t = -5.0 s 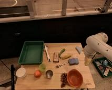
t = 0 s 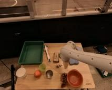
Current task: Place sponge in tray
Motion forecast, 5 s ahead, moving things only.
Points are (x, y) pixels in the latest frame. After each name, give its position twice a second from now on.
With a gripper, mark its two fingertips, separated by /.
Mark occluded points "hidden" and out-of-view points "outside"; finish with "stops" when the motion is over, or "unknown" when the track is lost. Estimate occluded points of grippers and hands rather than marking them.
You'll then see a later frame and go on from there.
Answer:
robot's right gripper: (66, 68)/(61, 57) (64, 68)/(60, 57) (63, 68)/(59, 57) (62, 68)/(58, 57) (61, 68)/(58, 58) (61, 69)/(57, 58) (61, 69)/(58, 59) (61, 70)/(58, 59) stops

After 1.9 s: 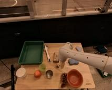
robot's right gripper: (62, 68)/(58, 57) (61, 69)/(57, 58) (61, 69)/(58, 59) (61, 70)/(58, 59) (61, 70)/(58, 60) (61, 70)/(58, 60) (61, 71)/(58, 60) (61, 71)/(58, 60) (61, 71)/(58, 60) (61, 71)/(58, 60) (60, 69)/(58, 61)

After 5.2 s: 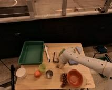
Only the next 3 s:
robot's right gripper: (61, 69)/(58, 60) (63, 69)/(60, 58) (69, 65)/(66, 54) (72, 66)/(69, 55) (73, 66)/(70, 56) (75, 68)/(73, 57) (75, 67)/(74, 60)

